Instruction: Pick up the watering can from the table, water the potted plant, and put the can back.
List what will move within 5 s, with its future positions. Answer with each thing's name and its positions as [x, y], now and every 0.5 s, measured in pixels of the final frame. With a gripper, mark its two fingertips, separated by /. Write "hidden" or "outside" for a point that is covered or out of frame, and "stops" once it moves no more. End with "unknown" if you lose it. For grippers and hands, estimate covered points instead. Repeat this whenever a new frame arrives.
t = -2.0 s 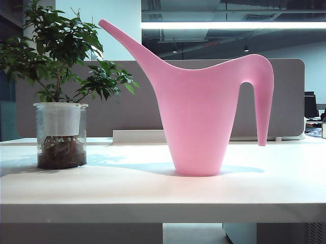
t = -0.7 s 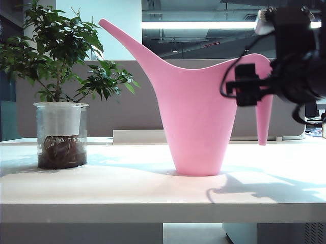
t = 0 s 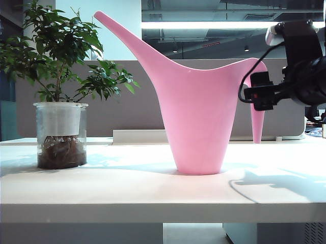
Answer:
pink watering can: [194, 102] [194, 102] [192, 45] [185, 19] [182, 31] [176, 35] [173, 60] [190, 64] [213, 97] [209, 101] [206, 99]
robot's left gripper: [4, 22]/[4, 22] [4, 22]/[4, 22] [4, 22]/[4, 22] [4, 22]/[4, 22] [4, 20]/[4, 20] [3, 19]/[3, 19] [1, 14]/[1, 14] outside outside outside outside
robot's right gripper: [250, 95]/[284, 92] [236, 102]/[265, 99] [249, 57]/[259, 55] outside outside outside [216, 50]/[226, 47] [241, 50]/[252, 50] [264, 94]/[276, 94] [255, 106]/[266, 106] [253, 105]/[265, 106]

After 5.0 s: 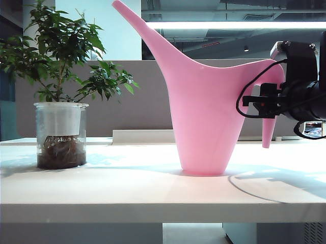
robot's right gripper: [253, 105]/[265, 106] [252, 99]/[264, 98] [247, 108]/[282, 106] [286, 103]/[288, 103] [302, 122]/[303, 122] [304, 142]/[305, 142] [305, 146]/[306, 146] [305, 146]/[306, 146] [305, 146]/[306, 146] [313, 94]/[314, 94] outside

